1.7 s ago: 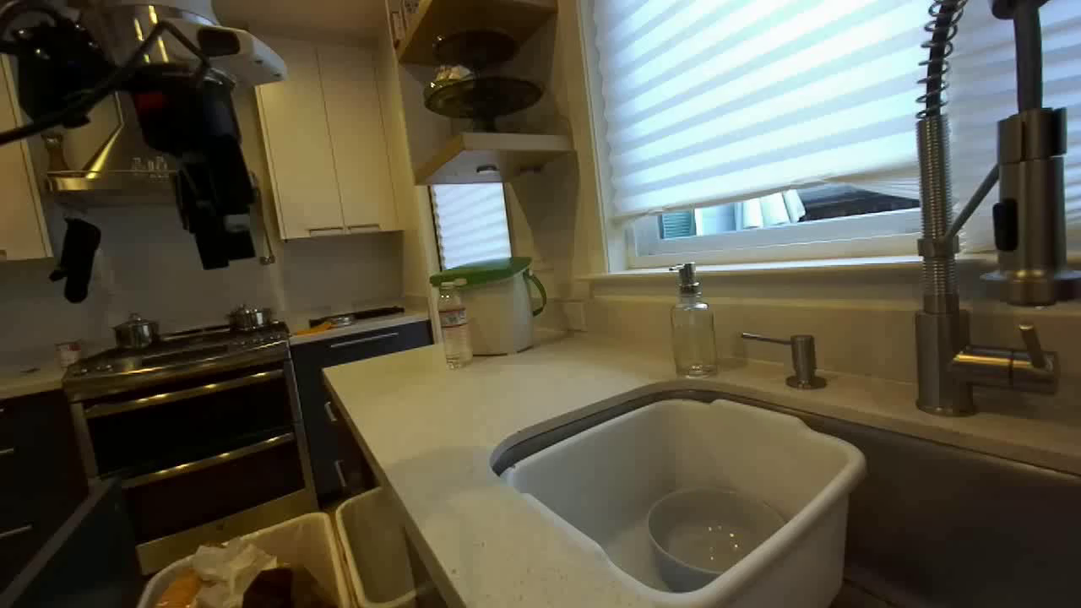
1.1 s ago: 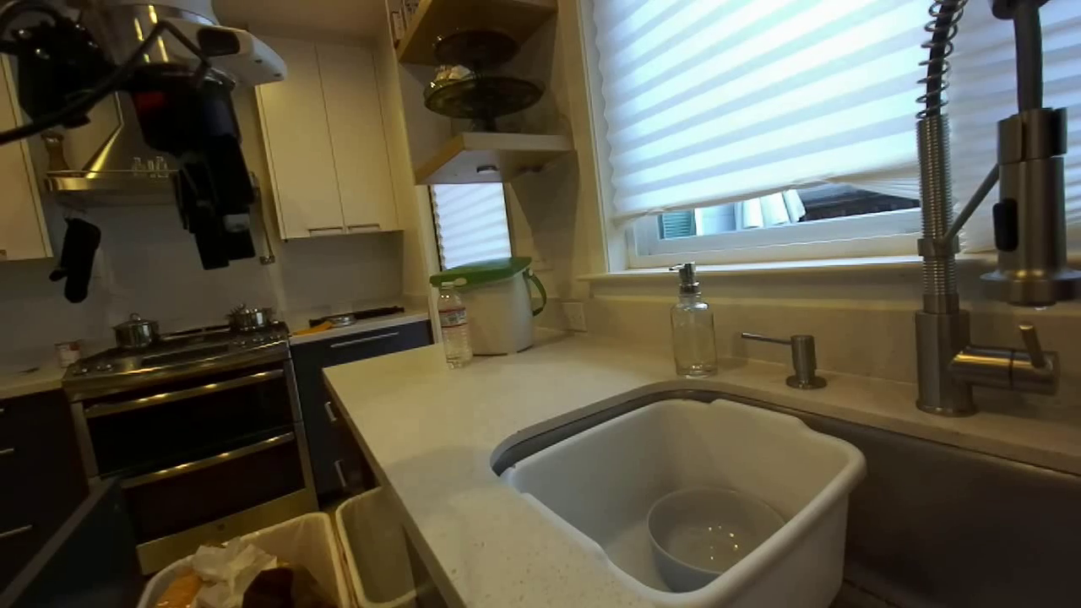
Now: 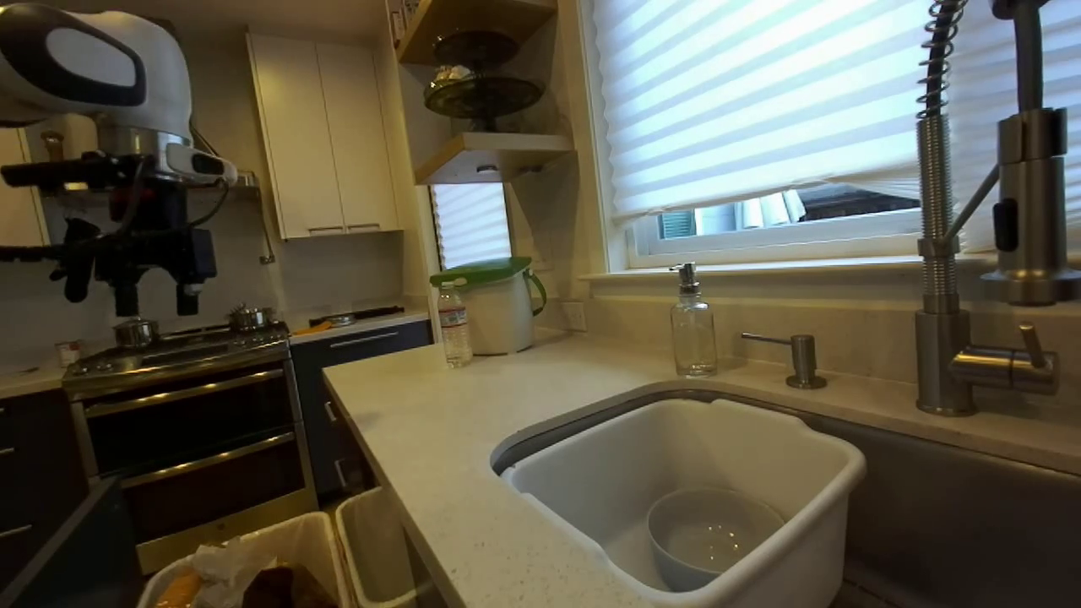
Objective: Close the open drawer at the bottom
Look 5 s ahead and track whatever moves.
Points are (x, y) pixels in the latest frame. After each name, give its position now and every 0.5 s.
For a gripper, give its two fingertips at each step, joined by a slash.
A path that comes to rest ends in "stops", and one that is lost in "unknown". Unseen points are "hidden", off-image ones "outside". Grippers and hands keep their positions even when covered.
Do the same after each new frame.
dark pull-out drawer with trash bins: (220, 564) (220, 564) (220, 564) (220, 564) (220, 564) (220, 564) (220, 564) (227, 563) (258, 558) (297, 551) (337, 544)
gripper: (188, 316)/(131, 318) (128, 338)/(52, 347) (128, 340)/(50, 348) (100, 399)/(37, 403) (46, 456)/(32, 457) (39, 497)/(39, 497) (64, 515)/(63, 515) (90, 510)/(89, 511) (127, 509)/(126, 509) (186, 513)/(185, 513) (260, 507)/(260, 507)

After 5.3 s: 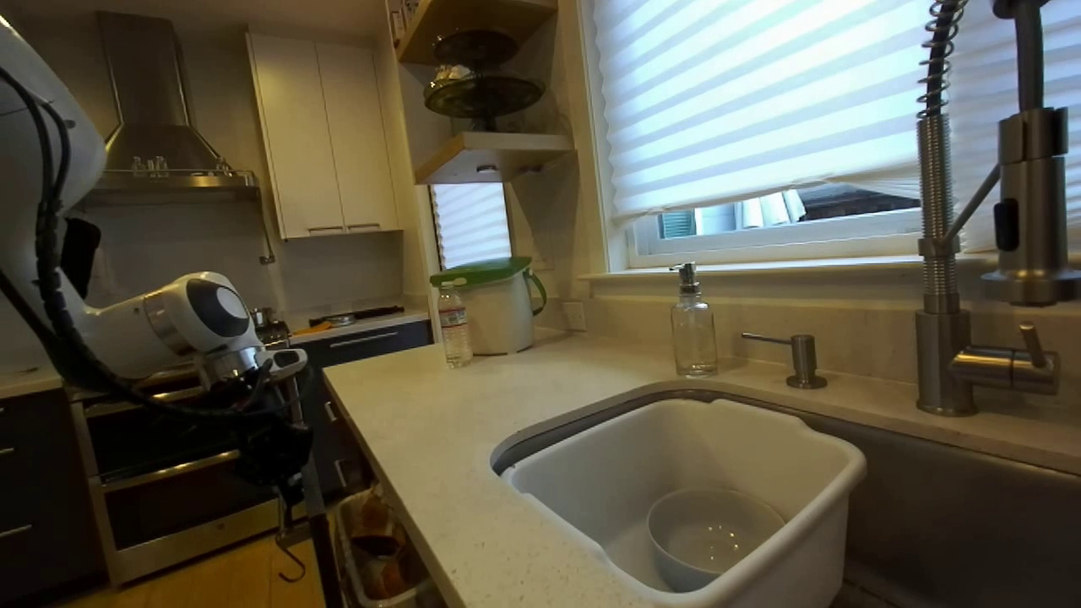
dark pull-out drawer with trash bins: (360, 540) (368, 539) (372, 538) (375, 537) (382, 533) stops
gripper: (298, 504)/(297, 504) (310, 505)/(309, 505) (317, 499)/(316, 499) (320, 497)/(320, 498) (357, 477)/(356, 478) (350, 465)/(350, 465) (319, 459)/(319, 460) (334, 477)/(334, 477) (348, 469)/(347, 469) (315, 465)/(314, 466) (243, 449)/(238, 451)

